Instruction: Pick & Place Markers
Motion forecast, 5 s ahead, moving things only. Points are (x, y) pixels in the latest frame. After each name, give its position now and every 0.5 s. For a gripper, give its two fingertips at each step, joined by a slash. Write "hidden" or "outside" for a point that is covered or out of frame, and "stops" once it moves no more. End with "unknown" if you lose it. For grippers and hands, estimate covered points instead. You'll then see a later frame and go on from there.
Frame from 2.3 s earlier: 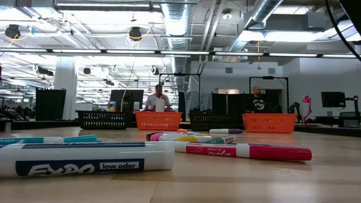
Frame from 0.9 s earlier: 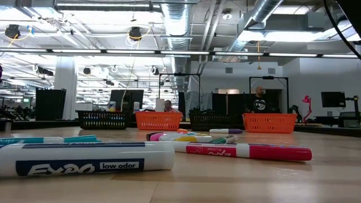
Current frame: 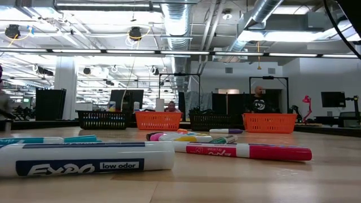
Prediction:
gray-white marker: hidden hidden (142, 39) (146, 53) (151, 67) (152, 66) (158, 69) (158, 82) (159, 98) (160, 107) (160, 111)
robot's left gripper: outside outside (152, 32)/(152, 31) (156, 52)/(157, 51) (161, 64)/(161, 64) (158, 59)/(159, 59) (162, 61)/(162, 60) (167, 82)/(168, 82) (168, 98)/(168, 98) (165, 114)/(165, 114) (166, 115)/(166, 115)
robot's right gripper: outside outside outside outside outside outside (234, 1)/(231, 14) outside/(246, 11) (249, 2)/(246, 15) stops

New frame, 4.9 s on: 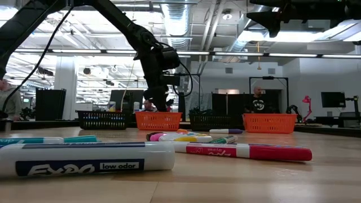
gray-white marker: (160, 109) (159, 118) (159, 124) stops
robot's left gripper: (166, 114)/(166, 115) (168, 114)/(167, 115) (170, 109)/(170, 110) (170, 109)/(170, 110) (171, 94)/(170, 96) (161, 41)/(162, 34) (133, 37)/(132, 25) (75, 35)/(65, 13) (29, 46)/(5, 12) (58, 52)/(46, 18) (68, 88)/(63, 61)
robot's right gripper: (249, 2)/(246, 15) (249, 2)/(246, 15) (249, 2)/(246, 15) (249, 2)/(246, 15) (249, 2)/(246, 16) (248, 7)/(246, 20) (248, 7)/(246, 20) (248, 7)/(246, 20) (248, 13)/(246, 26) (248, 16)/(246, 29) (248, 17)/(246, 29)

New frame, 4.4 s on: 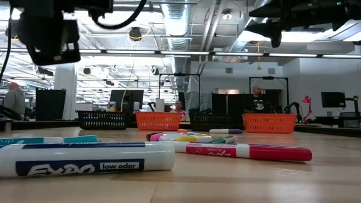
teal marker: (37, 142) (37, 142) (37, 142) (37, 141) (35, 141) (34, 140) (33, 139) (40, 111) (45, 95) hidden hidden
robot's left gripper: (49, 53)/(36, 20) (66, 88)/(61, 60) (32, 101)/(23, 81) (17, 135)/(4, 119) (18, 166)/(9, 162) (47, 160)/(37, 163) (40, 161)/(26, 164) (40, 156)/(34, 156) (101, 68)/(100, 66) outside outside

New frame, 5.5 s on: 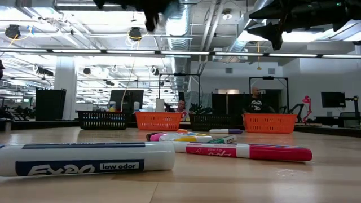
teal marker: (168, 13) (169, 71) (164, 91) (160, 104) (158, 109) (156, 114) (155, 120) (155, 124) stops
robot's left gripper: (178, 3)/outside (176, 70)/(177, 69) (171, 80)/(172, 80) (167, 104)/(167, 105) (162, 114)/(162, 114) (161, 116)/(161, 116) (160, 117)/(160, 117) (162, 115)/(162, 116) (163, 115)/(163, 115) (164, 110)/(164, 111) (169, 65)/(169, 64)

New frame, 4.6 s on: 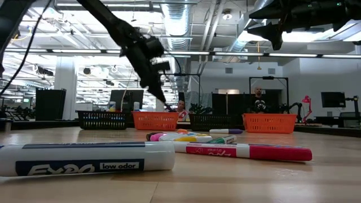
robot's left gripper: (165, 101)/(165, 102) (170, 52)/(171, 50) (179, 14)/(179, 6) outside outside outside outside outside outside (63, 2)/outside (55, 9)/outside
robot's right gripper: (248, 19)/(247, 32) (248, 19)/(247, 32) (248, 19)/(247, 32) (248, 19)/(247, 32) (248, 19)/(247, 32) (248, 19)/(247, 32) (248, 19)/(247, 33) outside outside outside outside

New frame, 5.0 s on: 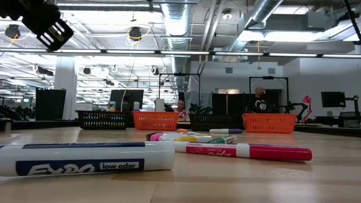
dark blue Expo marker: (73, 160) (73, 160) (73, 160) (73, 160) (75, 130) (77, 81) (79, 31) hidden hidden hidden (156, 46)
robot's left gripper: (55, 9)/outside (55, 7)/outside (56, 12)/outside (56, 12)/outside (56, 12)/outside (56, 12)/outside outside outside outside outside (48, 7)/outside
robot's right gripper: outside outside (110, 90)/(101, 110) (114, 151)/(105, 151) (112, 202)/(111, 197) (97, 172)/(100, 172) (97, 49)/(97, 54) outside outside outside (161, 41)/(161, 41)

